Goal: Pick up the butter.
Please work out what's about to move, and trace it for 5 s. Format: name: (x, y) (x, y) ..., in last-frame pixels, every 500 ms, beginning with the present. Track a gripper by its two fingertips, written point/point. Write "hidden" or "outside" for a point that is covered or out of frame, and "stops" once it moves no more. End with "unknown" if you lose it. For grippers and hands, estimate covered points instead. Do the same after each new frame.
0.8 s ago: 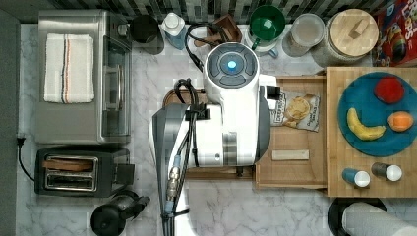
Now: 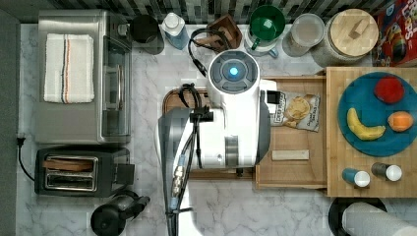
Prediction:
gripper: (236, 113)/(232, 108) (252, 131)/(248, 127) (293, 130)/(289, 125) (316, 142)/(314, 129) (314, 147)/(311, 118) (307, 164)/(306, 135) (307, 172)/(308, 145) (299, 170)/(299, 144) (295, 169)/(295, 152) (295, 166)/(295, 157) (298, 165)/(297, 159)

